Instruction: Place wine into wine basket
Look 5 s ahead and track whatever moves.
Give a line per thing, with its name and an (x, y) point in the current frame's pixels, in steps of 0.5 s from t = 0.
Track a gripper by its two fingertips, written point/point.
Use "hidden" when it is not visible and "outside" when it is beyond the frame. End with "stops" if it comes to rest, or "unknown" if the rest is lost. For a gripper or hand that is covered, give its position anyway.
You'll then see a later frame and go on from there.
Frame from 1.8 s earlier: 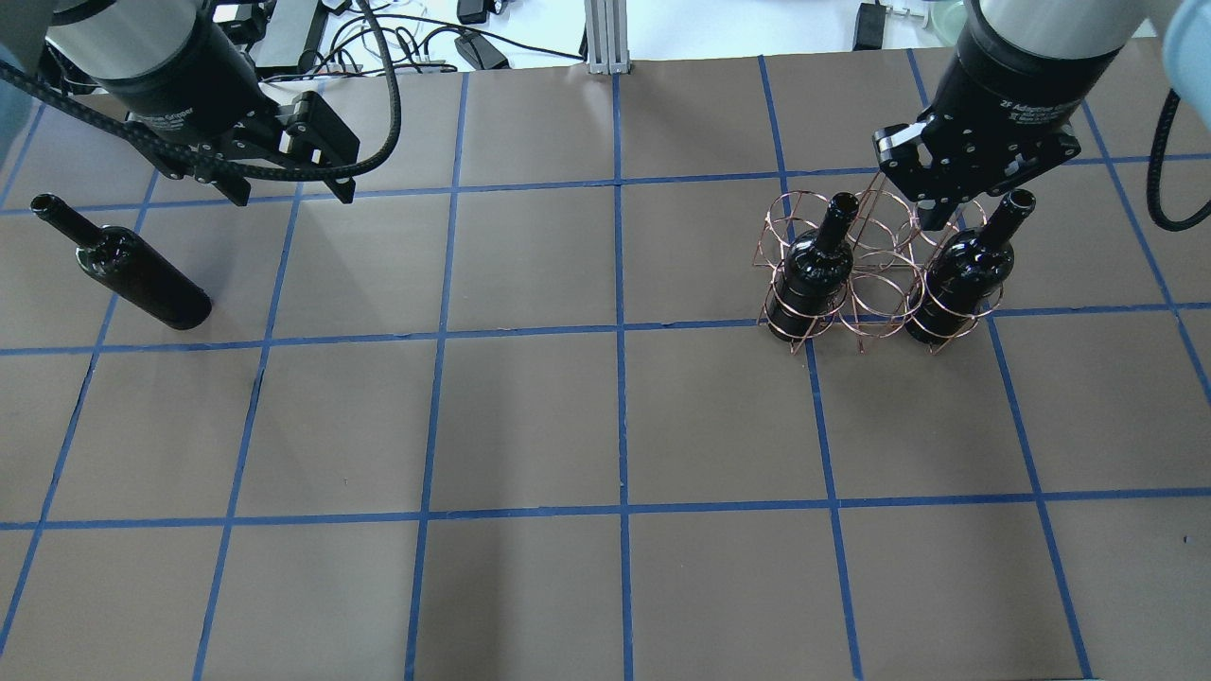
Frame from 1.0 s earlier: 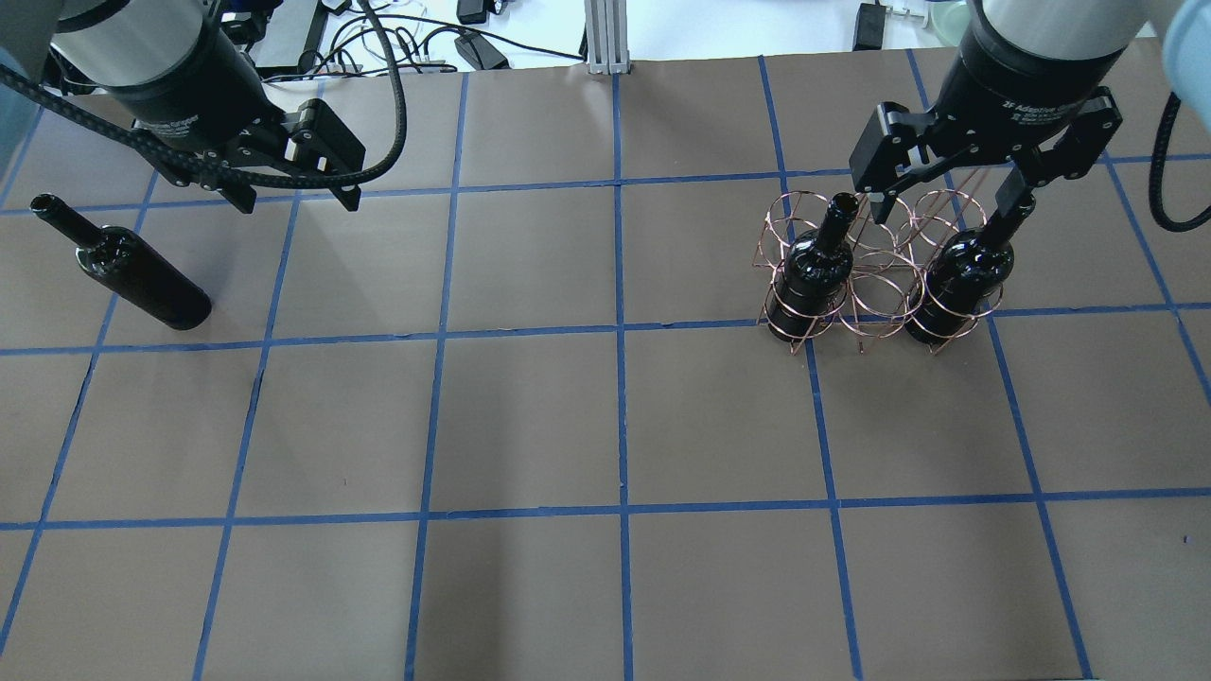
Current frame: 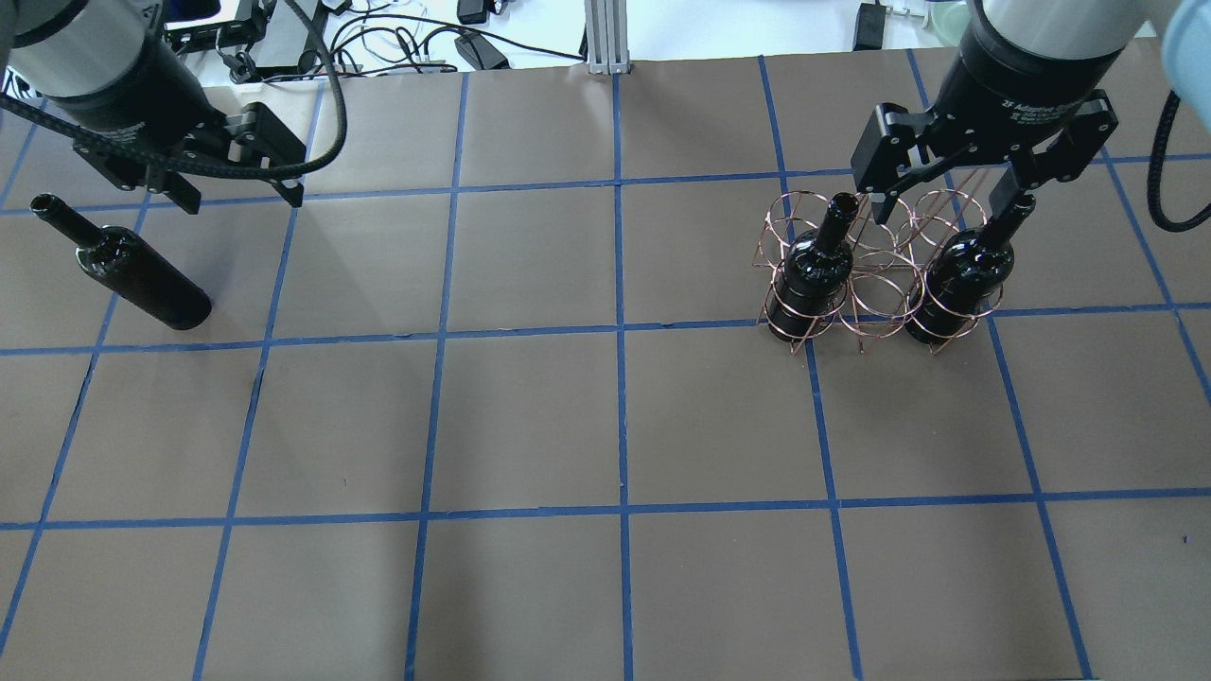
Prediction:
dark wine bottle: (132, 270) (132, 270) (132, 270) (132, 270) (132, 270) (132, 270) (132, 270) (132, 270) (132, 270) (167, 238) (275, 216)
robot's left gripper: (214, 207)/(309, 202) (27, 204)/(124, 196) outside/(8, 210) outside/(22, 188) (3, 186)/(79, 178) (38, 201)/(99, 195) (36, 212)/(95, 206) (44, 216)/(89, 212) (49, 218)/(75, 216) (67, 191)/(95, 188) (218, 160)/(248, 156)
robot's right gripper: (880, 215)/(993, 210) (913, 222)/(946, 220) (930, 216)/(930, 216) (933, 216)/(933, 216) (932, 216)/(934, 216) (919, 218)/(944, 216) (924, 217)/(939, 216) (905, 217)/(962, 213) (884, 212)/(990, 205) (886, 213)/(989, 206) (896, 216)/(974, 211)

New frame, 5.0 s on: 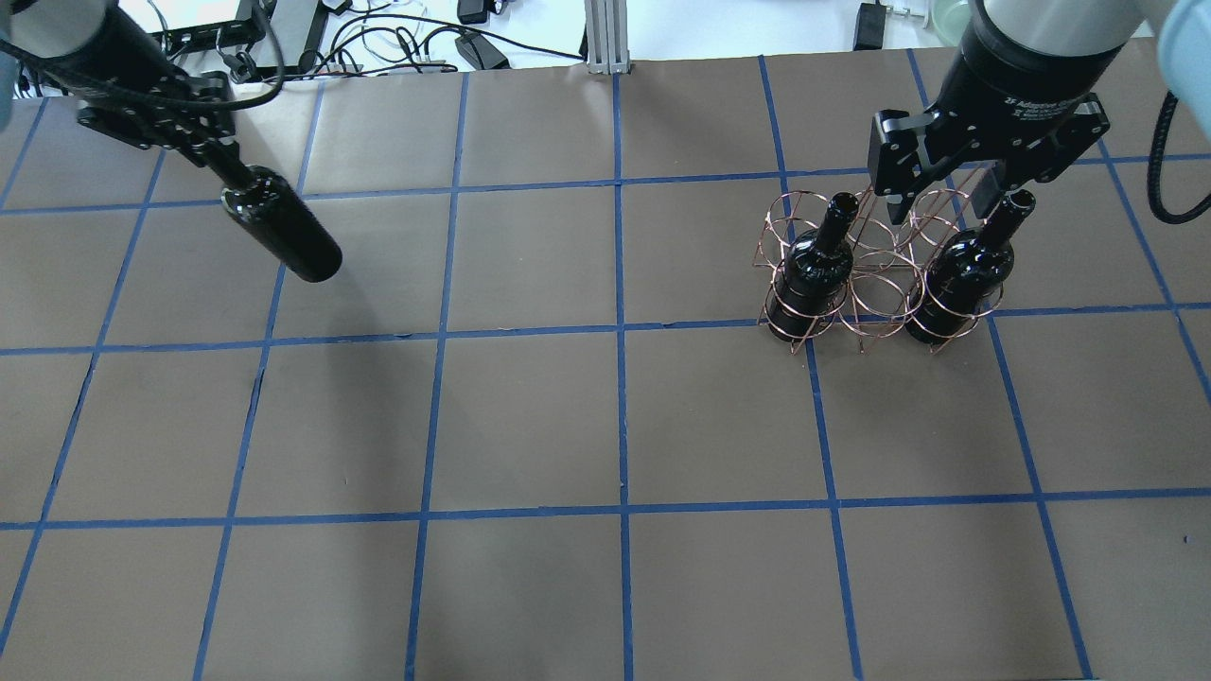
dark wine bottle: (274, 216) (379, 275) (479, 335) (503, 379) (504, 401) (504, 412) (506, 415) (509, 417) (509, 421) stops
robot's left gripper: (217, 160)/(246, 155) (374, 230)/(404, 226) (454, 302)/(484, 299) (473, 333)/(503, 330) (468, 358)/(500, 356) (472, 365)/(504, 363) (474, 367)/(508, 365) (438, 347)/(524, 342) (337, 272)/(433, 259) (143, 209)/(242, 190) (87, 197)/(182, 181)
robot's right gripper: (896, 216)/(974, 211) (899, 217)/(968, 212) (893, 215)/(978, 210) (889, 215)/(983, 209) (881, 214)/(992, 206) (879, 220)/(995, 212) (879, 223)/(995, 215) (872, 225)/(989, 220) (867, 230)/(982, 231) (836, 240)/(949, 239) (674, 275)/(784, 269)

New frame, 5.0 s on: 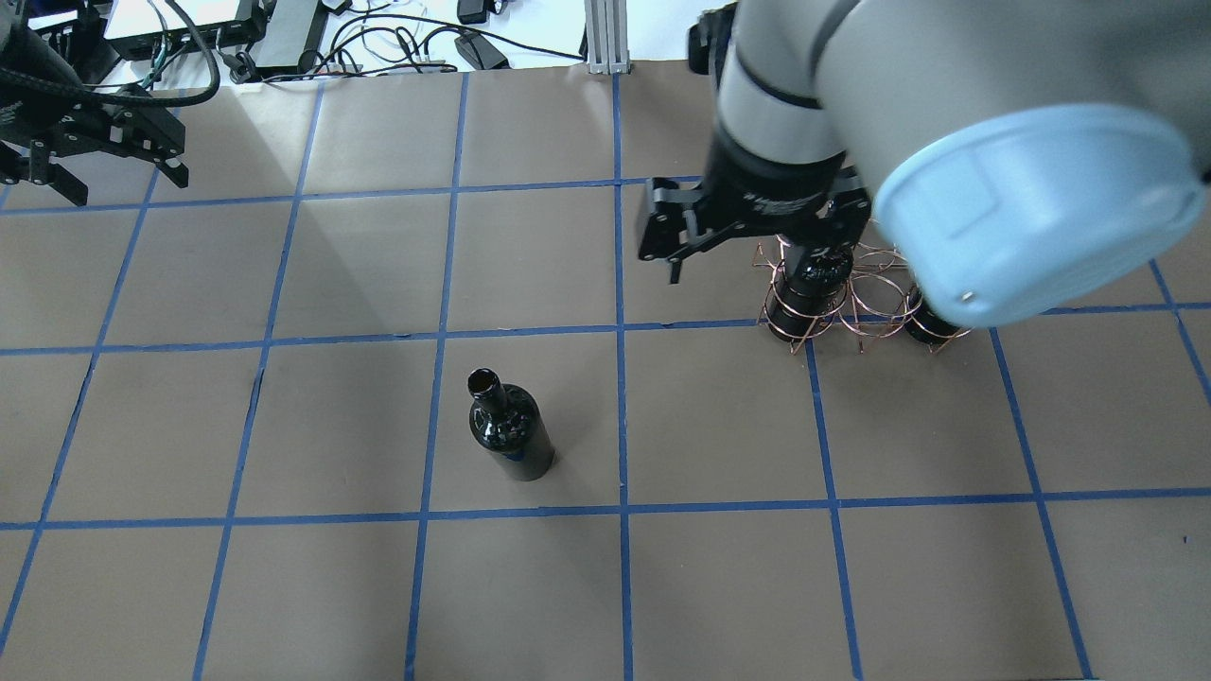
robot's left gripper: (87, 197)/(182, 181) (67, 204)/(158, 190) (64, 217)/(151, 203) (82, 226)/(166, 215) stops
robot's right gripper: (676, 274)/(786, 269) (475, 353)/(579, 358) (397, 402)/(494, 414) (441, 409)/(531, 415) (441, 373)/(530, 381) (448, 375)/(531, 381) (458, 385)/(535, 389) (464, 391)/(531, 394) (481, 396)/(518, 397) (485, 399)/(515, 400) (479, 386)/(510, 388)

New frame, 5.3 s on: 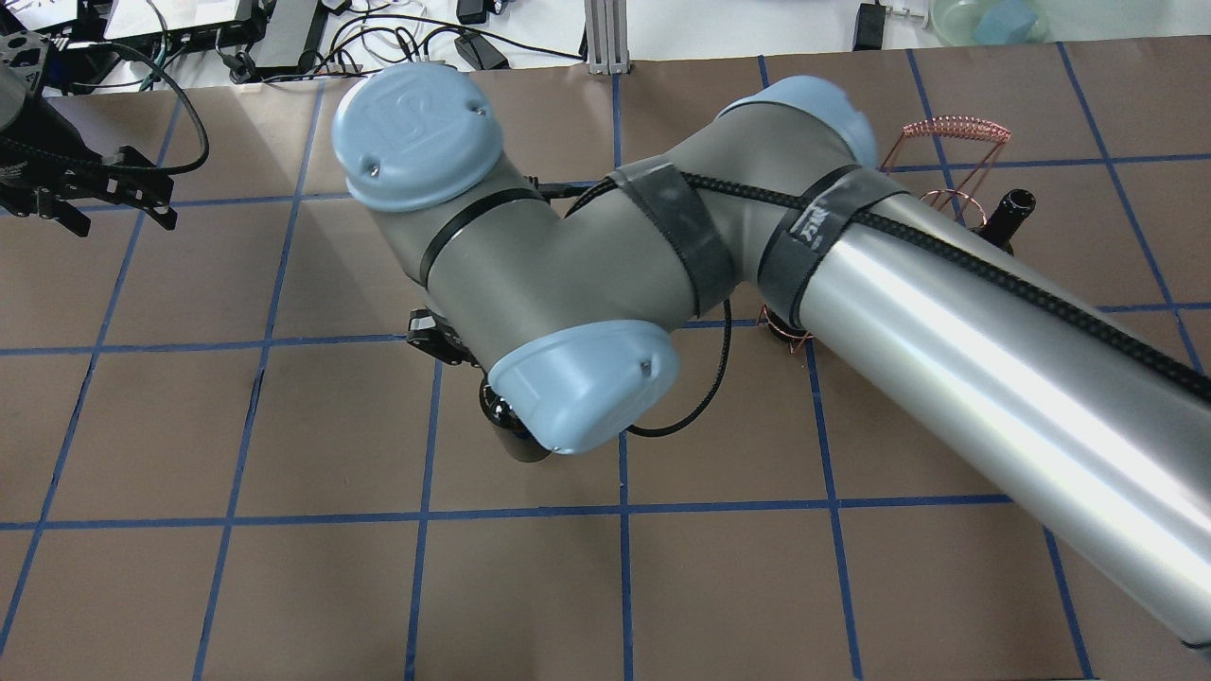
dark wine bottle: (513, 403) (678, 336) (843, 269) (968, 217) (957, 213) (945, 209) (937, 214) (931, 222) (928, 222) stops
robot's left gripper: (87, 228)/(169, 222) (93, 231)/(174, 223) (128, 218)/(212, 203) (248, 193)/(336, 180) (271, 186)/(360, 172) (269, 178)/(360, 165) (297, 183)/(387, 167) (291, 206)/(382, 197) (275, 226)/(369, 226) (275, 235)/(369, 235) (272, 240)/(367, 239)
robot's right gripper: (530, 351)/(564, 352) (742, 287)/(782, 284) (925, 221)/(966, 215) (984, 144)/(1025, 141) (967, 130)/(1005, 127) (962, 138)/(999, 136) (958, 149)/(994, 148) (950, 158)/(985, 157) (947, 158)/(981, 157) (945, 158)/(980, 157) (941, 165)/(975, 165)

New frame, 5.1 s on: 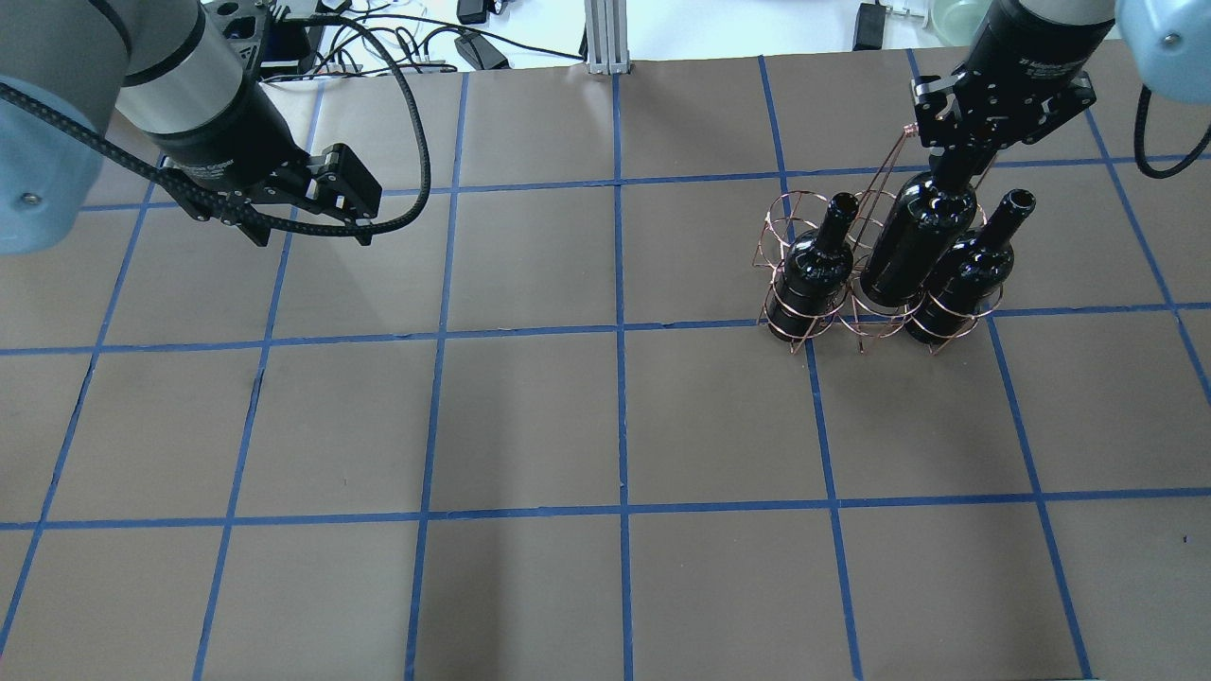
dark wine bottle: (921, 231) (917, 236) (913, 242) (908, 248) (900, 261) (893, 269) (890, 273) stops
robot's right gripper: (940, 167)/(974, 166) (934, 173)/(968, 173) (928, 184)/(961, 184) (920, 194)/(952, 194) (913, 206)/(944, 206) (906, 216)/(936, 217) (901, 223)/(931, 223) (898, 231)/(927, 232) (888, 224)/(941, 228) (884, 186)/(978, 190) (836, 208)/(938, 208)

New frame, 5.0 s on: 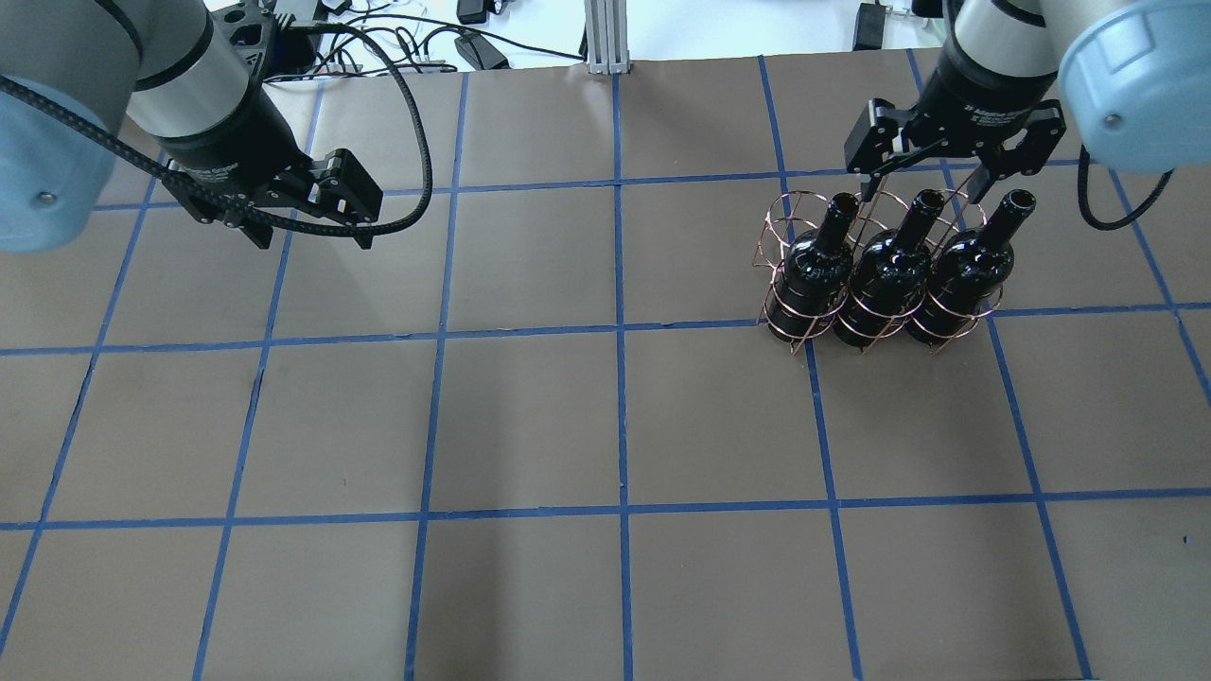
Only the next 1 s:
robot's right gripper: (836, 208)/(939, 207) (818, 205)/(922, 192) (854, 185)/(960, 168)

